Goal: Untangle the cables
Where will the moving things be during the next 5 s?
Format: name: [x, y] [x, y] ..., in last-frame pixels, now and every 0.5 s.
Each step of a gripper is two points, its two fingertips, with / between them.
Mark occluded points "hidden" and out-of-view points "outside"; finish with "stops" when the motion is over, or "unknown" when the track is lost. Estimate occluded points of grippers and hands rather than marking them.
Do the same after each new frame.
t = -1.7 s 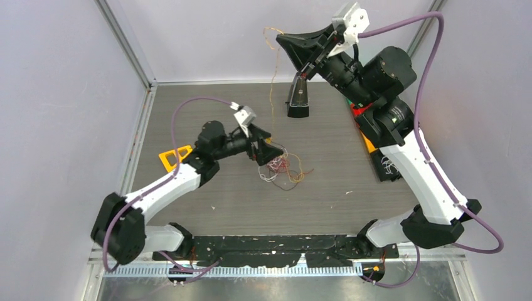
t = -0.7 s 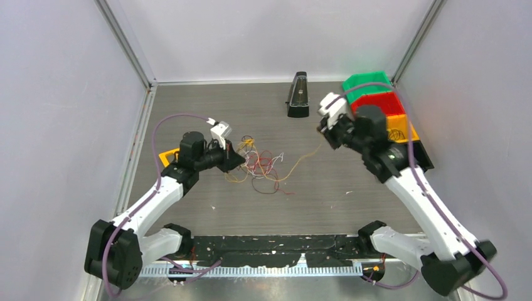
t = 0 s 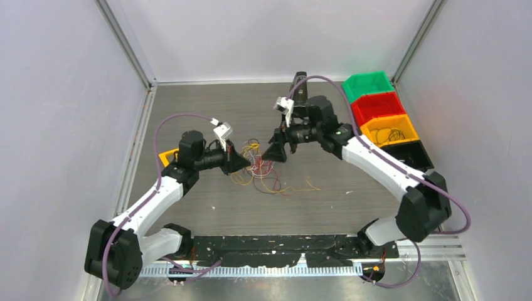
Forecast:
yellow cable: [266, 170] [265, 167] [265, 168] [265, 170] [265, 170] [266, 170] [266, 166] [264, 158] [258, 156] [257, 158] [261, 151]
yellow cable: [248, 168] [256, 167] [259, 170] [258, 176] [259, 178] [260, 177] [260, 175] [261, 172] [263, 175] [264, 179] [268, 171]
robot's left gripper: [250, 162]/[250, 162] [245, 162]/[248, 166] [241, 145]/[245, 154] [244, 156]/[246, 164] [250, 161]/[251, 165] [254, 169]/[254, 169] [256, 162]/[256, 163] [257, 142]/[257, 143] [253, 131]/[253, 132] [259, 132]/[259, 133] [259, 127]/[259, 128]
robot's right gripper: [263, 157]/[269, 143] [252, 147]/[252, 147] [255, 154]/[255, 153] [256, 155]/[256, 154] [255, 157]/[255, 156] [254, 154]/[255, 153] [256, 142]/[257, 142] [261, 142]/[262, 141] [273, 148]/[281, 140] [264, 149]/[269, 126] [244, 132]/[246, 129]

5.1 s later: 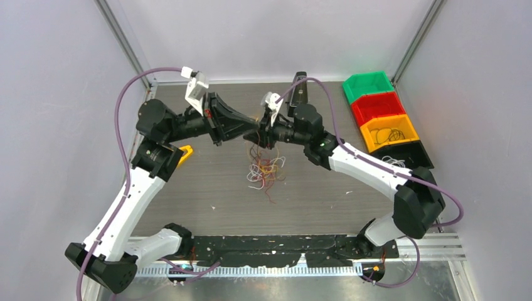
yellow cable: [261, 150] [260, 136] [252, 123] [243, 114] [220, 112] [206, 114] [221, 132] [223, 133] [238, 114] [252, 97] [259, 103]
yellow cable: [268, 169] [266, 163] [265, 157] [267, 156] [267, 172] [265, 188] [277, 197] [278, 197] [269, 178] [265, 150] [273, 164]
red cable: [265, 170] [266, 173] [267, 175] [268, 176] [270, 176] [272, 176] [273, 182] [271, 181] [267, 178] stops
dark brown cable: [263, 163] [263, 159] [252, 149] [261, 158] [273, 177] [281, 192] [278, 196] [277, 195] [268, 186] [265, 172] [273, 182]
robot's left gripper: [259, 123]/[259, 124] [250, 106]/[250, 107] [233, 87]/[234, 88] [215, 64]/[215, 65] [174, 63]/[175, 64] [185, 55]/[185, 56] [200, 47]/[201, 48] [200, 44]/[200, 45] [215, 81]/[215, 82] [231, 124]/[232, 125] [247, 125]/[256, 144]
robot's right gripper: [245, 136]/[246, 133] [259, 153]/[259, 152] [266, 156]/[266, 155] [271, 158]/[271, 158] [283, 168]/[284, 167] [283, 166]/[293, 153] [259, 163]/[263, 140] [233, 160]/[233, 154] [243, 110]/[243, 110] [256, 63]/[256, 62] [257, 55]/[257, 54]

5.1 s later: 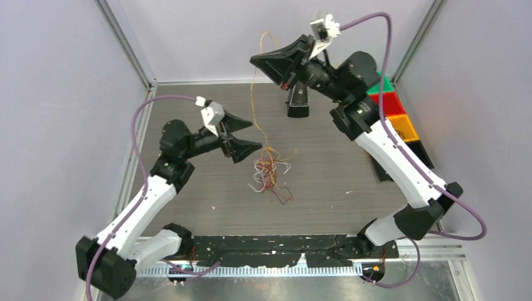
yellow cable: [259, 104] [260, 68] [261, 32] [277, 101] [290, 145] [288, 144] [280, 126] [271, 126] [263, 127] [257, 128] [252, 122]
yellow cable: [274, 166] [263, 199] [252, 232] stops
dark brown cable: [274, 183] [269, 189] [265, 195] stops
robot's left gripper: [253, 124]/[262, 144] [266, 143]/[270, 149] [248, 154]/[255, 158] [234, 128]/[247, 153] [260, 102]/[265, 138] [279, 121]/[279, 150] [282, 126]/[282, 127] [270, 123]/[270, 124] [277, 112]/[277, 113] [279, 104]/[279, 104] [273, 97]/[273, 97]
robot's right gripper: [252, 58]/[252, 58] [258, 21]/[258, 20] outside [272, 79]/[272, 78] [277, 129]/[277, 128] [269, 130]/[269, 129] [265, 101]/[265, 101] [287, 119]/[288, 119] [269, 132]/[269, 132] [259, 133]/[259, 132] [278, 147]/[287, 125]

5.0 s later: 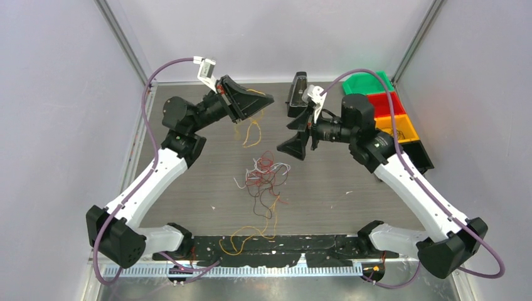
yellow cable: [251, 122] [258, 125] [283, 105] [350, 79] [364, 81] [366, 85] [364, 86] [370, 84] [374, 82] [377, 72] [372, 73]
robot's left gripper: [273, 97]/[273, 97] [279, 100]/[279, 100] [271, 93]/[275, 101] [241, 101]/[255, 117] [239, 111]/[255, 125] [234, 114]/[252, 125] stops
robot's right gripper: [278, 147]/[287, 126] [263, 127]/[270, 107] [275, 102]/[276, 102] [358, 69]/[359, 68] [368, 65]/[368, 65] [372, 73]/[373, 73] [368, 89]/[368, 88] [373, 75]/[374, 75] [377, 74]/[378, 74] [382, 53]/[383, 53] [375, 37]/[375, 37]

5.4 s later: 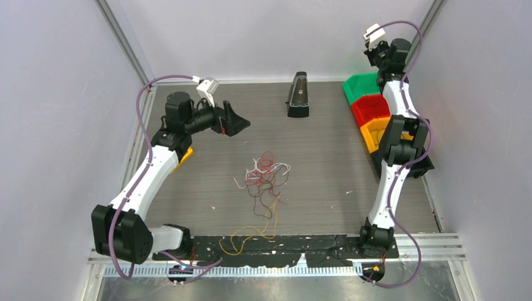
yellow cable: [368, 75] [375, 72] [378, 72] [373, 80] [365, 86] [362, 86] hidden hidden hidden hidden hidden
robot's right gripper: [368, 47]/[369, 47] [365, 57]/[366, 57] [386, 38]/[387, 38] [373, 68]/[374, 68] [369, 79]/[370, 79] [361, 84]/[371, 76] [359, 69]/[371, 60] [334, 97]/[341, 87] [337, 89]/[344, 79] [340, 87]/[345, 78] [343, 86]/[345, 83]

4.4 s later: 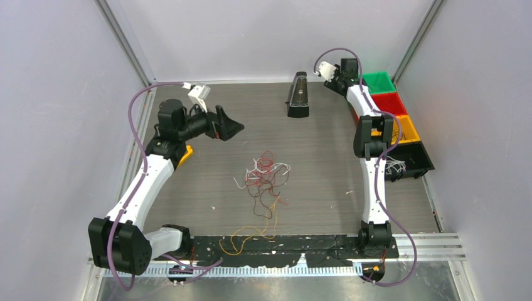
robot's right gripper: [339, 87]/[345, 77] [343, 86]/[345, 82] [347, 85]/[347, 85] [365, 81]/[366, 80] [363, 90]/[365, 84] [355, 92]/[360, 81] [342, 88]/[346, 78] [343, 91]/[343, 91] [357, 86]/[357, 85] [365, 87]/[365, 86] [346, 80]/[346, 80]

